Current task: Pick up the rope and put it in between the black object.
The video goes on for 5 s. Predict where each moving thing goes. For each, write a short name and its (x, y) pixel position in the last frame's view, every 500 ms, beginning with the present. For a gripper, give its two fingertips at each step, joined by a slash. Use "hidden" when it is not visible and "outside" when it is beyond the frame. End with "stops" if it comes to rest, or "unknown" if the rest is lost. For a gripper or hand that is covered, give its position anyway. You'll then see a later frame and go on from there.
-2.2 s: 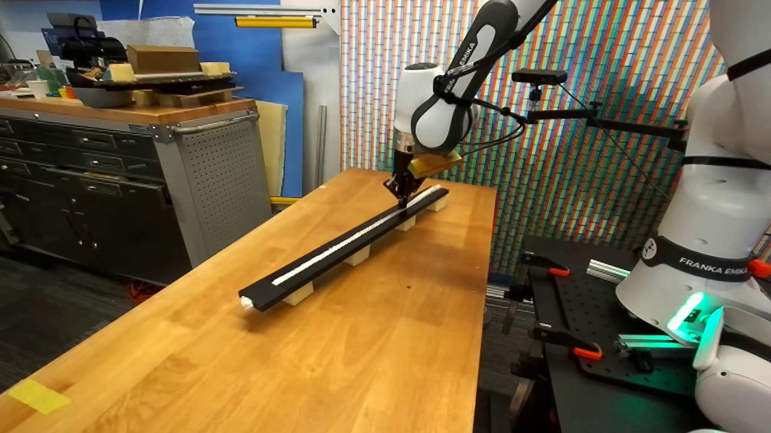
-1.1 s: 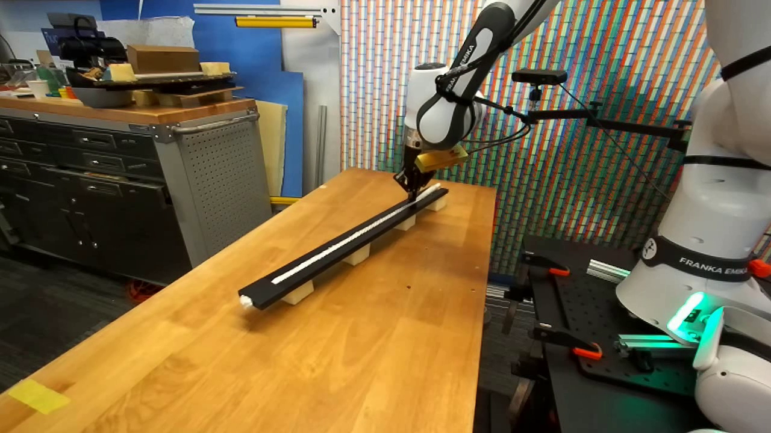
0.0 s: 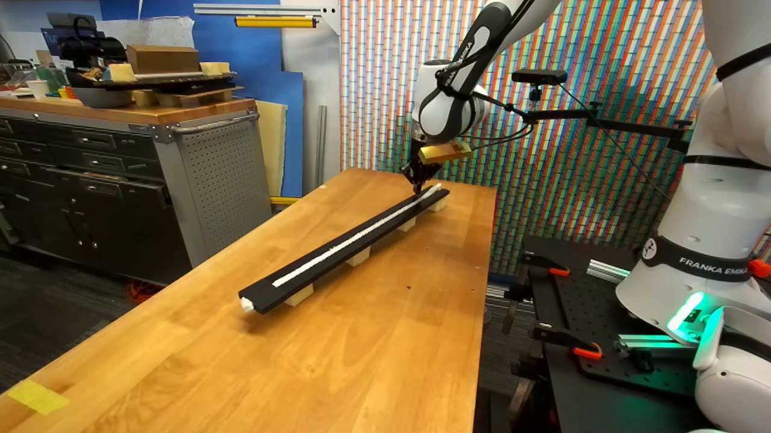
gripper: (416, 192)/(416, 192) (409, 190)/(409, 190) (415, 196)/(415, 196) (420, 197)/(420, 198) (422, 199)/(422, 199) (424, 199)/(424, 199) (427, 197)/(427, 197) (430, 194)/(430, 194) (433, 191)/(433, 191) stops

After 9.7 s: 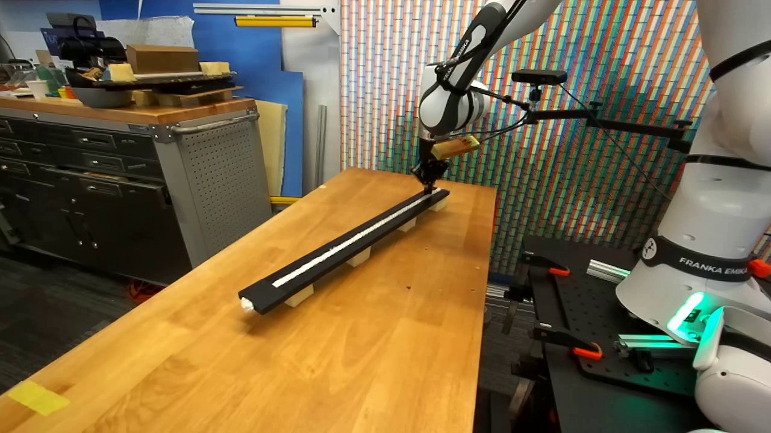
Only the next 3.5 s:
gripper: (428, 194)/(428, 194) (427, 193)/(427, 193) (418, 194)/(418, 194) (410, 190)/(410, 190) (405, 186)/(405, 186) (410, 184)/(400, 187) stops

